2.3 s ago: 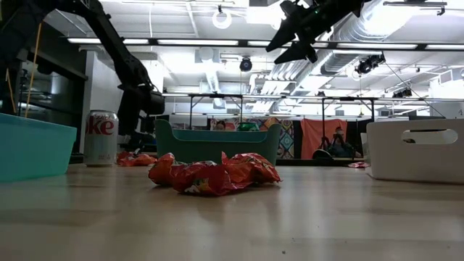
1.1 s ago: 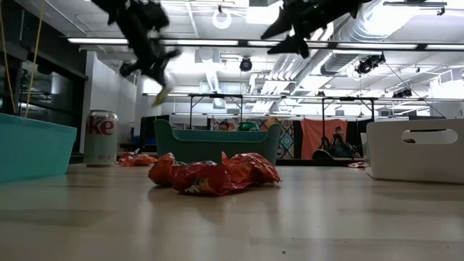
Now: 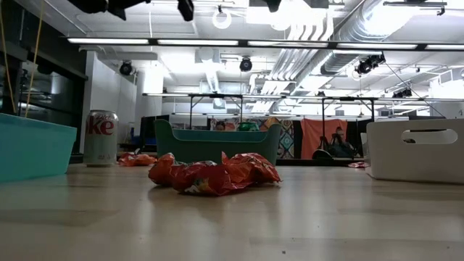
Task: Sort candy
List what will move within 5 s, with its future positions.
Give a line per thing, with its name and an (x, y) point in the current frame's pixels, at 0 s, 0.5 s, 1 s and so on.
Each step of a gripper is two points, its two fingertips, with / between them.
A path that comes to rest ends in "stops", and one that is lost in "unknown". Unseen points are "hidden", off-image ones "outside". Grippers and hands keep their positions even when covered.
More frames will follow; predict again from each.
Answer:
yellow candy packet: hidden hidden hidden hidden (325, 28) (390, 92) (414, 109) (423, 110) (423, 122) (420, 135) (419, 140)
robot's left gripper: outside outside outside outside (198, 7)/outside (193, 25)/(193, 8) (193, 26)/(193, 9) (194, 24)/(193, 6) (194, 24)/(193, 7) (190, 8)/outside outside
robot's right gripper: outside outside outside outside (313, 7)/(313, 8) (408, 101)/(408, 101) (413, 101)/(420, 109) (418, 81)/(429, 99) (419, 91)/(439, 105) (366, 60)/(377, 81) (332, 35)/(338, 57)

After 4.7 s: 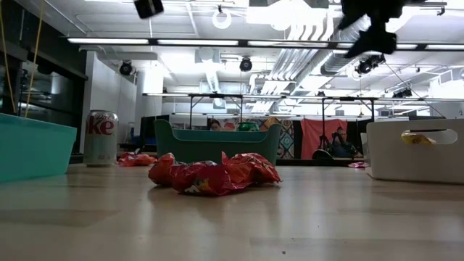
yellow candy packet: hidden hidden hidden hidden hidden hidden (117, 30) (216, 19) (242, 4) hidden hidden
robot's left gripper: outside outside outside outside outside outside outside (226, 2)/(226, 2) outside outside outside
robot's right gripper: (340, 32)/(346, 57) (329, 39)/(336, 59) (327, 48)/(334, 65) (326, 51)/(334, 68) (326, 52)/(334, 68) (326, 52)/(335, 68) (326, 52)/(334, 68) (305, 11)/(310, 38) outside/(278, 13) outside/(267, 15) outside/(255, 1)

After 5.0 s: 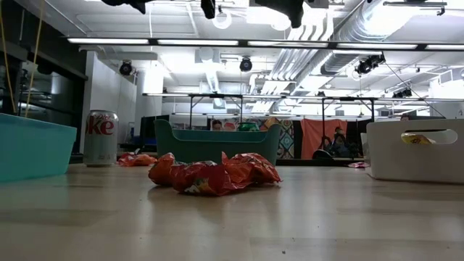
robot's left gripper: outside outside outside outside (218, 20)/(218, 4) (198, 66)/(200, 52) (203, 62)/(205, 47) (193, 36)/(195, 20) (163, 83)/(171, 81) (145, 148)/(154, 150) (148, 158)/(154, 159)
robot's right gripper: outside/(255, 1) outside outside outside (297, 3)/(297, 3) (404, 101)/(404, 101) (413, 113)/(419, 116) (327, 23)/(335, 48) (287, 24)/(296, 50) (273, 27)/(282, 53) (274, 28)/(283, 53)

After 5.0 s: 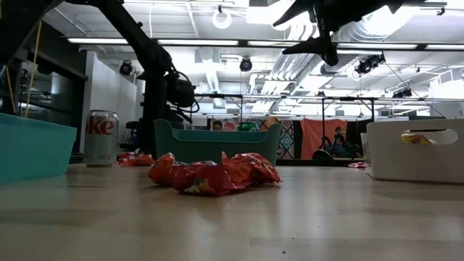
orange candy packet: (138, 160) (92, 105) (46, 50) (12, 33) (1, 56) hidden hidden hidden hidden hidden hidden
robot's left gripper: (148, 158)/(154, 159) (167, 130)/(168, 130) (151, 49)/(151, 49) (6, 15)/(6, 15) outside (73, 53)/(77, 33) (171, 3)/outside (151, 1)/outside (148, 32)/(142, 8) (153, 35)/(149, 13) (156, 33)/(154, 10)
robot's right gripper: (274, 28)/(283, 53) (274, 28)/(283, 53) (273, 26)/(281, 51) (274, 26)/(281, 50) (275, 29)/(282, 53) (275, 1)/(277, 31) (282, 0)/(277, 31) (278, 57)/(265, 78) (265, 129)/(261, 133) (258, 157)/(255, 151) (262, 159)/(261, 159)

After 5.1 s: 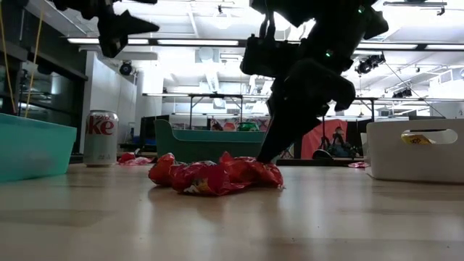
orange candy packet: (251, 171) (245, 80) (245, 10) (247, 9) (244, 7) (192, 25) (109, 56) (4, 103) hidden hidden hidden
robot's left gripper: (159, 27)/(157, 3) (169, 10)/outside outside (242, 13)/outside (242, 21)/(243, 3) (224, 18)/(224, 17) (90, 61)/(90, 61) outside outside (133, 44)/(136, 16) (147, 55)/(152, 32)
robot's right gripper: (262, 160)/(262, 160) (259, 34)/(259, 34) outside outside outside outside (260, 8)/(271, 19) (267, 19)/(276, 33) (274, 9)/(280, 28) outside outside

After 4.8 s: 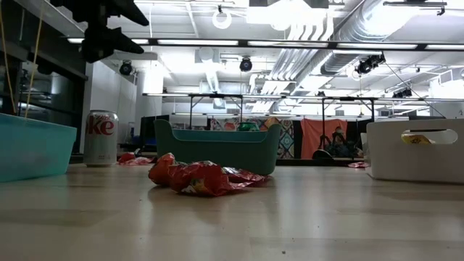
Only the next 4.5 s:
robot's left gripper: (143, 51)/(148, 27) (151, 53)/(156, 30) (153, 52)/(158, 29) (153, 52)/(158, 29) (153, 52)/(157, 30) (153, 52)/(157, 30) (153, 52)/(157, 30) (154, 53)/(158, 31) (154, 53)/(158, 31) (161, 35)/(162, 9)

